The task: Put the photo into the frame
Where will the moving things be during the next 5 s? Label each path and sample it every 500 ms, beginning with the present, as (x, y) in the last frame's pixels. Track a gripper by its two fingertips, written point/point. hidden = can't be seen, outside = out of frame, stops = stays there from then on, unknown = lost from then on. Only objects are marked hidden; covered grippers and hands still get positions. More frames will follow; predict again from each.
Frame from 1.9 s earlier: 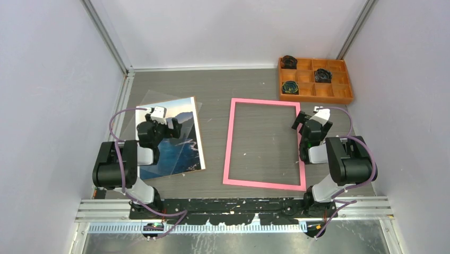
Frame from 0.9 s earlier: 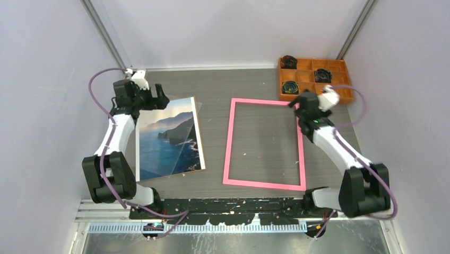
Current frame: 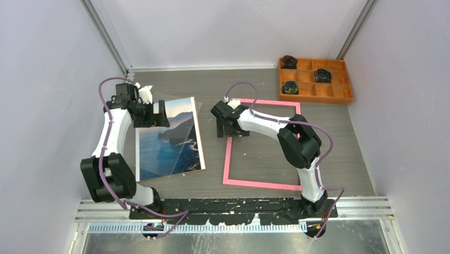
pink wooden picture frame: (266, 144) (264, 143) (249, 139) (226, 131) (195, 119) (197, 116) (210, 116) (225, 120) (231, 125) (234, 128) (236, 130)
robot's left gripper: (151, 126)/(169, 125) (153, 128)/(171, 128) (155, 131)/(173, 132) (155, 131)/(173, 132) (155, 130)/(173, 131) (154, 129)/(173, 130) (157, 128)/(176, 131) (162, 130)/(180, 136) (167, 130)/(184, 139) (173, 127)/(188, 138) (178, 124)/(193, 135)
robot's right gripper: (225, 135)/(243, 135) (225, 138)/(234, 138) (219, 137)/(223, 138) (190, 112)/(194, 114) (175, 94)/(178, 98) (188, 81)/(188, 84) (212, 84)/(211, 91) (225, 98)/(233, 107) (246, 119)/(254, 121) (261, 123)/(271, 123) (270, 124)/(279, 123)

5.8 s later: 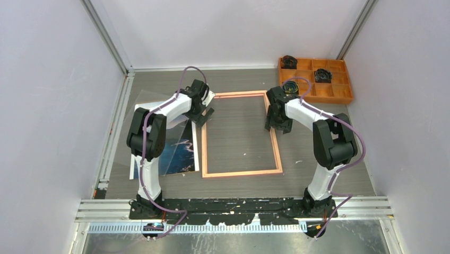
robot's left gripper: (185, 114)/(200, 125) (157, 99)/(175, 106) (101, 111)/(124, 112) (84, 115)/(105, 116) (92, 121)/(112, 123) (101, 125)/(121, 127) (110, 125)/(128, 127) (121, 128)/(140, 130) (116, 126)/(134, 128) (122, 133)/(135, 136) (124, 132)/(135, 136)
robot's right gripper: (270, 130)/(284, 133) (221, 104)/(238, 106) (184, 124)/(201, 124) (187, 126)/(204, 127) (183, 126)/(199, 129) (181, 126)/(197, 130) (177, 128)/(192, 134) (184, 125)/(198, 132) (186, 117)/(199, 125) (185, 110)/(195, 119) (182, 102)/(189, 112)

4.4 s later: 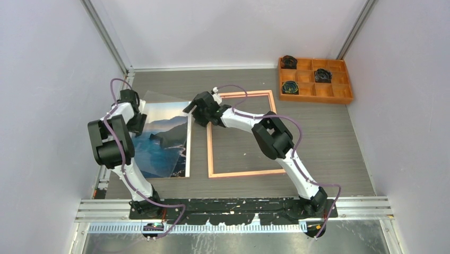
clear plastic sheet: (157, 133) (156, 132) (156, 131) (159, 126) (172, 122) (224, 131) (230, 138) (229, 142) (228, 141) (226, 139) (225, 138)
robot's left gripper: (122, 133)/(135, 136) (124, 132)/(135, 136) (124, 132)/(135, 136) (123, 133)/(136, 138) (121, 126)/(140, 132) (153, 117)/(169, 128) (169, 121)/(182, 134) (172, 125)/(184, 138) stops
robot's right gripper: (185, 111)/(195, 120) (183, 103)/(190, 113) (176, 104)/(182, 113) (182, 114)/(183, 115) (203, 92)/(203, 92) (253, 106)/(254, 106) (259, 116)/(266, 120) (259, 133)/(273, 143) (252, 149)/(265, 158) (245, 146)/(252, 155) (246, 140)/(246, 140)

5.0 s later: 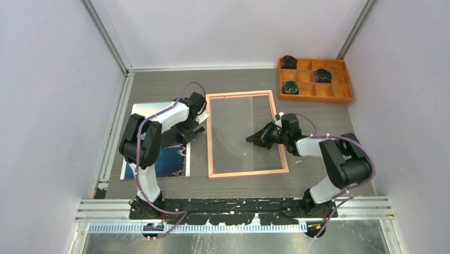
pink wooden picture frame: (245, 133) (244, 134) (243, 134) (241, 134) (234, 135) stops
clear plastic sheet: (225, 138) (231, 138) (236, 138) (242, 138) (232, 140) (231, 129) (231, 126) (231, 123) (231, 123) (230, 125) (231, 128)
robot's left gripper: (172, 127)/(184, 141) (178, 113)/(193, 123) (201, 130)/(211, 136) (203, 131)/(207, 134) (197, 127)/(203, 133) (169, 102)/(181, 107) (161, 115)/(172, 118) (161, 122)/(171, 124) (166, 124)/(176, 127) (175, 127)/(183, 131) (178, 128)/(186, 132)
robot's right gripper: (247, 139)/(247, 139) (271, 127)/(271, 127) (273, 139)/(273, 139) (269, 146)/(269, 146) (258, 147)/(258, 147) (251, 123)/(251, 123) (242, 105)/(242, 105) (253, 117)/(253, 117) (255, 120)/(255, 120) (254, 123)/(254, 123) (255, 128)/(255, 128)

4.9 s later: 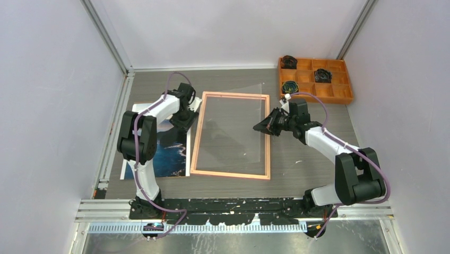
robot's left gripper: (178, 128)/(186, 132) (178, 127)/(186, 132) (180, 126)/(187, 131) (182, 126)/(190, 130) (183, 126)/(190, 131) (188, 129)/(195, 132) (185, 127)/(191, 130) stops
robot's right gripper: (254, 128)/(254, 128) (258, 128)/(258, 128) (259, 130)/(259, 130) (258, 131)/(258, 131) (256, 128)/(256, 128) (253, 119)/(253, 119) (252, 123)/(252, 123) (251, 124)/(258, 129) (251, 124)/(259, 129) (250, 118)/(257, 123) (250, 117)/(253, 120)

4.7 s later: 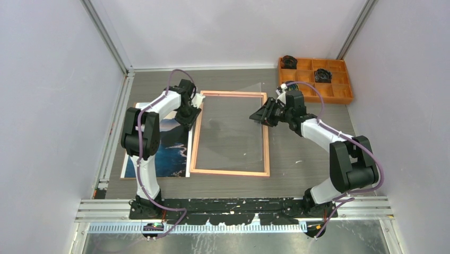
pink wooden picture frame: (231, 133) (231, 133) (231, 133) (231, 133) (232, 133) (234, 132) (238, 132) stops
clear plastic sheet: (230, 129) (230, 130) (231, 131) (231, 133) (232, 133) (234, 132) (238, 132) stops
robot's left gripper: (185, 126)/(190, 129) (185, 126)/(191, 129) (185, 126)/(191, 129) (185, 126)/(191, 129) (185, 126)/(191, 129) (190, 127)/(195, 130) (198, 123)/(203, 126) (170, 112)/(180, 116) (120, 138)/(134, 140) (118, 137)/(131, 139) (123, 138)/(135, 141)
robot's right gripper: (250, 117)/(254, 120) (248, 116)/(253, 120) (246, 121)/(258, 125) (250, 128)/(266, 130) (251, 126)/(269, 128) (260, 118)/(277, 124) (260, 120)/(276, 127) (221, 116)/(239, 120) (178, 131)/(196, 131) (180, 130)/(198, 131) (179, 125)/(194, 127)

